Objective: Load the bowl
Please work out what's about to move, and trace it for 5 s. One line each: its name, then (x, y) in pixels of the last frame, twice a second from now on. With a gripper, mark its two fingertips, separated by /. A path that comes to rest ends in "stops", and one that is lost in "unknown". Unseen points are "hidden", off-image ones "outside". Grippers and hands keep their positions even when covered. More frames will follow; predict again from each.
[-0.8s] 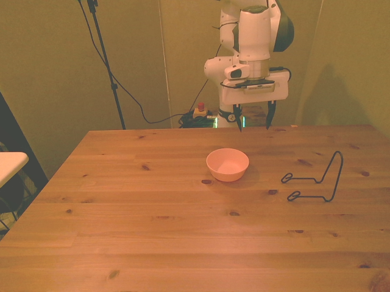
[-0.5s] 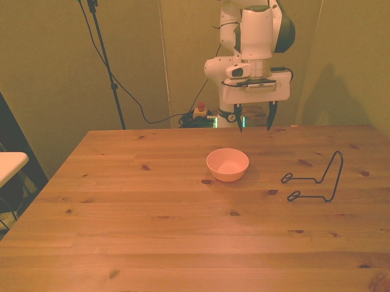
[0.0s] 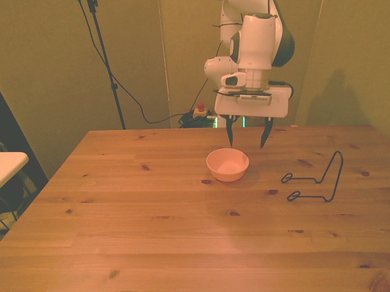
orange bowl: (228, 164) (228, 164) (228, 164) (235, 163) (253, 158) (271, 154) (287, 158) (302, 163) (314, 168) (315, 170) (315, 172)
robot gripper: (232, 147)/(261, 148) (229, 169)/(258, 172) (234, 171)/(254, 173) (246, 169)/(258, 171) (268, 161)/(277, 162) (290, 153)/(295, 153) (307, 153)/(310, 154) (322, 157)/(325, 157) (333, 160)/(337, 159) (331, 163)/(339, 160) (329, 166)/(341, 162)

